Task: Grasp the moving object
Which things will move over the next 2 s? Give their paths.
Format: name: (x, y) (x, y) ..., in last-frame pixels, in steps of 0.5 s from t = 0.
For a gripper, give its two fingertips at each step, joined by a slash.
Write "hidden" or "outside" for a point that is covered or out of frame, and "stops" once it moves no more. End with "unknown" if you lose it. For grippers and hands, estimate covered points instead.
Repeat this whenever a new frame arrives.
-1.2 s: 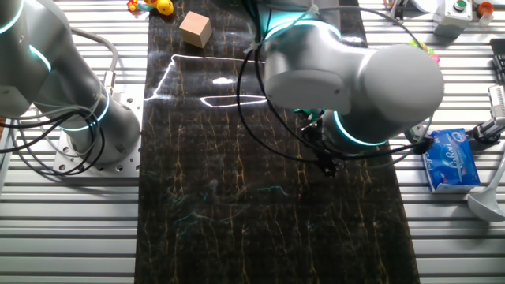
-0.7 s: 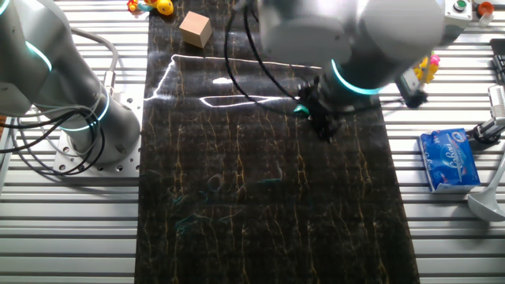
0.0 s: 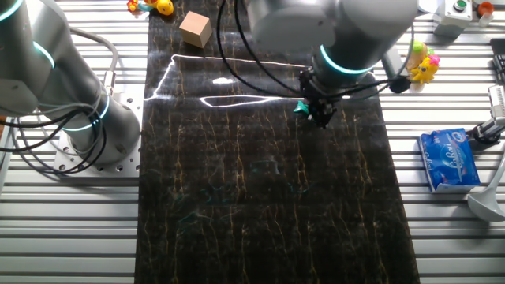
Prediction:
gripper: (306, 96)/(317, 124) (311, 99)/(319, 123) (312, 104)/(317, 116) stops

